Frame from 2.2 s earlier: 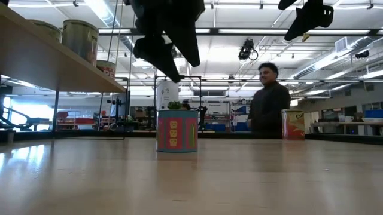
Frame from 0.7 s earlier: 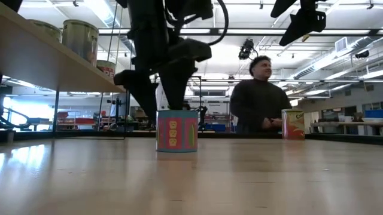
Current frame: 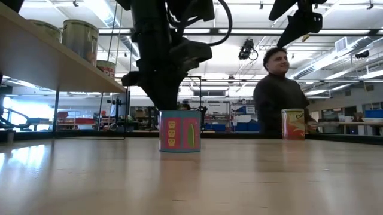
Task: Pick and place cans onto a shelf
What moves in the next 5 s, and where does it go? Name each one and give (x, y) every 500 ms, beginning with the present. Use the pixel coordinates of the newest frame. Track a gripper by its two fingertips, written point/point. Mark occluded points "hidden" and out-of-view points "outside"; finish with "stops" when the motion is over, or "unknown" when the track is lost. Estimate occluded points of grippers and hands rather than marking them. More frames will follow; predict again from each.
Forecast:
pink and teal can: (180, 131) (158, 72) (68, 0) hidden hidden hidden hidden hidden hidden hidden hidden
robot's left gripper: (168, 122)/(169, 122) (156, 67)/(157, 67) outside (12, 4)/(11, 4) (2, 26)/outside (6, 26)/outside outside outside outside outside outside
robot's right gripper: (271, 22)/(279, 47) (271, 21)/(279, 47) (267, 22)/(278, 47) (264, 21)/(278, 47) (264, 20)/(279, 46) (265, 21)/(277, 46) (256, 43)/(269, 53) (269, 74)/(291, 75) (283, 37)/(294, 59) outside outside

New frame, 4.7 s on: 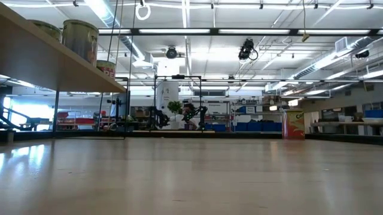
carrot can: hidden hidden hidden hidden (233, 66) (171, 51) (179, 88) (186, 124) (188, 131) stops
robot's left gripper: outside outside outside outside outside outside outside outside outside (174, 57)/(171, 45) (173, 98)/(164, 95)
robot's right gripper: outside outside outside outside (215, 29)/(215, 30) (184, 55)/(184, 55) (206, 115)/(205, 115) (192, 98)/(189, 99) outside outside/(318, 13) (326, 6)/(319, 24)

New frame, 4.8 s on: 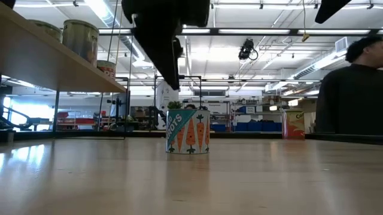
carrot can: (188, 131) (188, 131) (191, 132) (193, 132) (199, 128) (203, 125) hidden hidden hidden (47, 0) (43, 12)
robot's left gripper: (175, 88)/(171, 83) (167, 106)/(145, 106) (191, 121)/(171, 124) (199, 137)/(189, 140) (207, 133)/(207, 133) (199, 130)/(200, 129) (185, 22)/(186, 1) outside outside outside (40, 18)/(51, 8)
robot's right gripper: (326, 7)/(319, 24) (326, 6)/(319, 25) (322, 7)/(316, 26) (317, 13)/(313, 30) (301, 26)/(298, 36) (308, 28)/(298, 37) (300, 20)/(291, 31) (282, 14)/(279, 27) (270, 24)/(271, 35) (289, 20)/(294, 35) (301, 24)/(305, 39)

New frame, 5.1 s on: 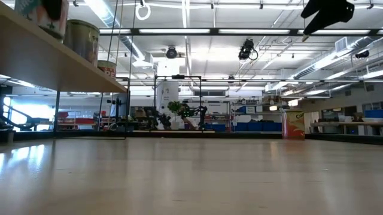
carrot can: (42, 15) (47, 25) (47, 28) (46, 30) (46, 32) stops
robot's left gripper: (40, 26)/(54, 19) (42, 34)/(61, 31) (41, 31)/(59, 24) (35, 20)/(52, 7) outside outside outside stops
robot's right gripper: (303, 18)/(305, 34) (304, 9)/(306, 28) (305, 7)/(307, 26) (305, 4)/(307, 25) (310, 4)/(310, 27) outside/(299, 5) outside/(289, 2) outside/(287, 4) outside/(287, 4) stops

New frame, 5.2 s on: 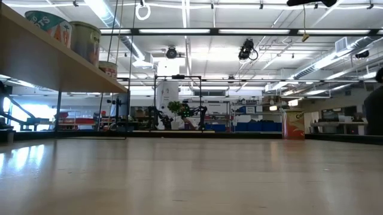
robot's right gripper: outside/(289, 5) outside/(290, 6) outside/(293, 10) outside/(289, 14) stops

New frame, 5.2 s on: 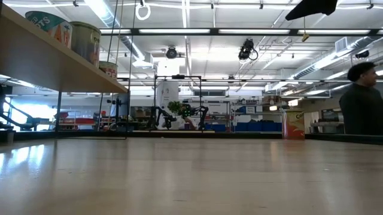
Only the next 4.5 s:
corn can: (293, 124) (293, 124) (293, 124) (293, 124) (294, 124) (279, 129) (279, 130) (275, 130) stops
robot's left gripper: outside outside outside outside outside (139, 2)/outside (141, 3)/outside (137, 8)/outside (134, 10)/outside outside
robot's right gripper: outside/(287, 19) (277, 21)/(287, 36) (284, 68)/(309, 68) (278, 94)/(305, 93) (276, 113)/(301, 111) (271, 112)/(297, 112) (276, 113)/(298, 118) (279, 132)/(302, 135) (274, 131)/(302, 135) (280, 110)/(312, 113)

